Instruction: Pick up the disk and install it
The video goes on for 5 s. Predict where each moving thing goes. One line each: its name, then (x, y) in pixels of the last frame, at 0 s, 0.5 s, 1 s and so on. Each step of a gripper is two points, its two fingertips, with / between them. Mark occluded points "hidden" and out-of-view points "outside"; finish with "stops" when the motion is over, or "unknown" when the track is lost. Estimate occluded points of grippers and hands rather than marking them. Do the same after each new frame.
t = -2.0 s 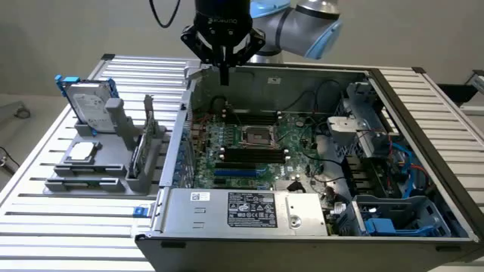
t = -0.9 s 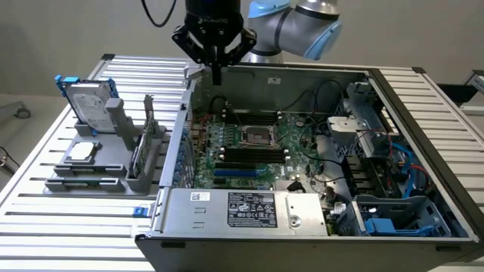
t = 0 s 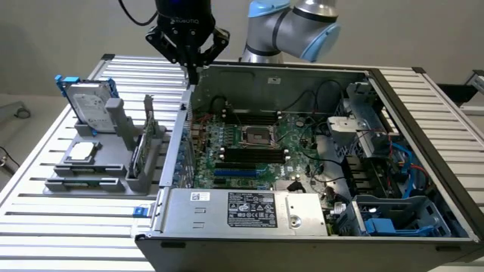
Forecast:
gripper: (198, 85)/(198, 85) (186, 85)/(186, 85) (174, 84)/(174, 84) (162, 82)/(162, 82) (151, 78)/(151, 78) (143, 74)/(143, 74) (133, 70)/(133, 70) (123, 69)/(122, 69) (112, 69)/(112, 69) (102, 68)/(101, 68) (91, 67)/(91, 67)

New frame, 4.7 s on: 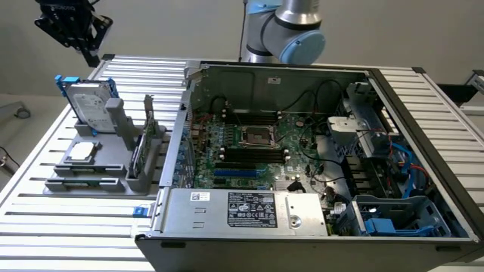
gripper: (97, 68)/(97, 68) (87, 67)/(87, 67) (79, 67)/(79, 67) stops

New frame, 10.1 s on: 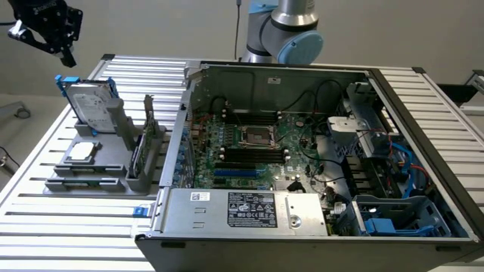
gripper: (72, 68)/(71, 68) (71, 68)/(71, 68) (71, 68)/(71, 68) (71, 69)/(70, 69) (70, 69)/(70, 69) (70, 70)/(70, 70) (70, 70)/(70, 70) (70, 67)/(67, 71) (71, 65)/(66, 75) (73, 68)/(67, 79) (73, 72)/(68, 83)

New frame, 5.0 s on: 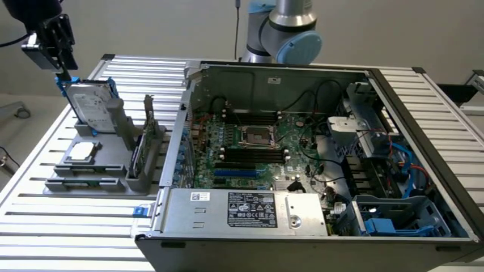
gripper: (73, 72)/(68, 83) (74, 75)/(68, 86) (75, 78)/(69, 90) (76, 82)/(70, 93) (78, 85)/(73, 96) (81, 88)/(76, 99) (82, 91)/(77, 102) stops

